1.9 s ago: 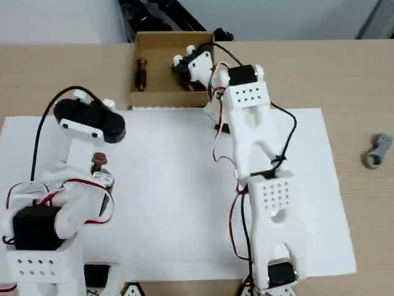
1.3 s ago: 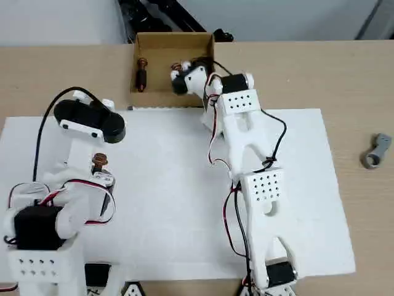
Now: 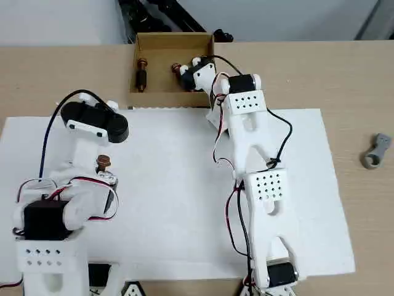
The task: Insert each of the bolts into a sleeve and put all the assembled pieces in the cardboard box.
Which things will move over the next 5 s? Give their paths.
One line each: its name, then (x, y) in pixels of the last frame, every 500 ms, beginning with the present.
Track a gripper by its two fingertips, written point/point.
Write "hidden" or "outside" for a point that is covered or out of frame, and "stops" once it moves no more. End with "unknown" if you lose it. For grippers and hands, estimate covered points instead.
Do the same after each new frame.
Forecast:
copper bolt: (100, 172) (100, 172) (98, 147) (82, 90) (110, 44) (145, 121) (170, 178) stops
black sleeve: hidden hidden (216, 40) (247, 53) (245, 90) (228, 117) (213, 129) (266, 111) (269, 111) stops
left gripper: (96, 168)/(106, 171) (96, 168)/(106, 171) (92, 143)/(104, 145) (73, 86)/(89, 86) (99, 41)/(116, 41) (135, 23)/(143, 25) (143, 35)/(153, 35) (151, 102)/(163, 105) (166, 134)/(183, 137) (175, 150)/(191, 155) (177, 154)/(189, 158)
right gripper: (202, 88)/(211, 84) (206, 69)/(217, 65) (201, 41)/(220, 33) (231, 40)/(253, 35) (230, 74)/(251, 69) (215, 104)/(233, 98) (201, 118)/(217, 109) (256, 97)/(274, 96) (260, 97)/(278, 95) stops

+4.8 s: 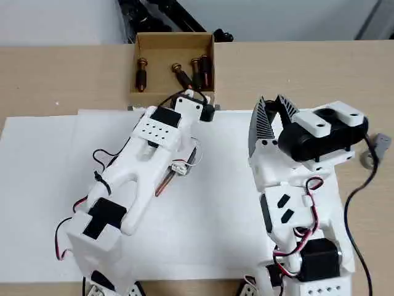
copper bolt: (170, 178) (169, 173) (168, 168) (167, 163) (153, 130) (139, 98) (146, 113) (148, 137) (150, 132) (178, 115) (194, 113)
black sleeve: (270, 111) (270, 111) (270, 111) (270, 112) (241, 128) (212, 145) (204, 152) (202, 156) stops
left gripper: (178, 154)/(191, 159) (176, 153)/(187, 157) (174, 151)/(183, 156) (172, 150)/(180, 154) (150, 120)/(165, 123) (127, 90)/(150, 92) (136, 106)/(157, 108) (140, 130)/(158, 131) (141, 125)/(162, 124) (169, 107)/(192, 108) (185, 106)/(207, 108)
right gripper: (261, 96)/(279, 94) (261, 96)/(279, 95) (261, 97)/(279, 95) (262, 97)/(280, 95) (232, 116)/(248, 112) (202, 135)/(217, 129) (194, 142)/(207, 135) (191, 146)/(205, 139) stops

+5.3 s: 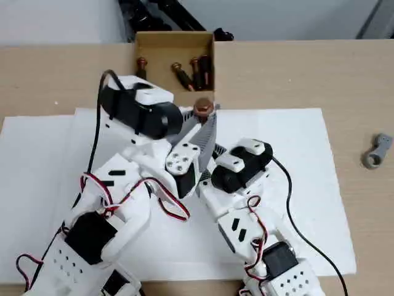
copper bolt: (203, 118) (192, 115) (193, 120) (198, 121) (203, 123) (197, 120) (198, 124) (202, 130) (204, 134) hidden hidden
left gripper: (196, 110)/(215, 112) (185, 109)/(203, 109) (187, 113)/(204, 113) (192, 115)/(208, 116) (197, 117)/(212, 118) (191, 115)/(207, 115) (193, 119)/(208, 119) (196, 124)/(211, 125) (197, 127)/(212, 129) (195, 127)/(212, 130) (193, 126)/(212, 131)

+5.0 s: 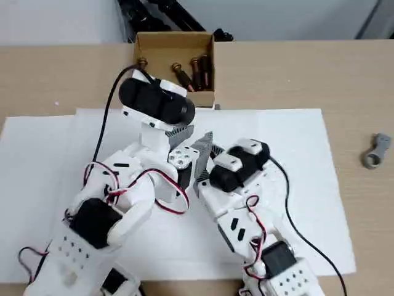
copper bolt: hidden (209, 146) (214, 94) (205, 37) hidden hidden (180, 68) (183, 67) stops
black sleeve: hidden (209, 147) (214, 96) (205, 39) hidden hidden (178, 69) stops
copper bolt with black sleeve: (183, 78) (183, 78) (183, 78) (183, 78) (183, 78) (180, 79) (168, 86) (164, 88) stops
left gripper: (193, 126)/(212, 131) (112, 88)/(132, 87) (76, 80)/(96, 75) (74, 92)/(94, 87) (77, 100)/(95, 95) (77, 102)/(92, 99) (65, 108)/(79, 105) (43, 134)/(57, 129) (49, 154)/(61, 152) (62, 165)/(71, 164) (78, 178)/(87, 176)
right gripper: (193, 149)/(207, 142) (197, 138)/(214, 131) (203, 84)/(221, 78) (192, 27)/(208, 23) (181, 29)/(197, 26) (183, 40)/(199, 36) (188, 28)/(211, 24) (220, 19)/(242, 16) (249, 93)/(266, 90) (265, 150)/(272, 148) (259, 174)/(265, 172)

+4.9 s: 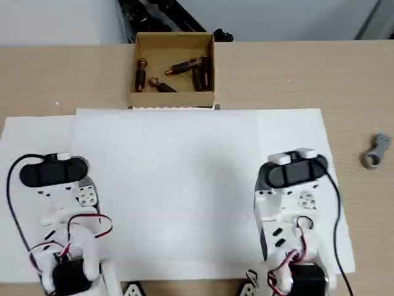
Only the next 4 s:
left gripper: (76, 176)/(86, 175) (83, 186)/(91, 184) stops
right gripper: (261, 169)/(267, 166) (252, 195)/(259, 192) stops

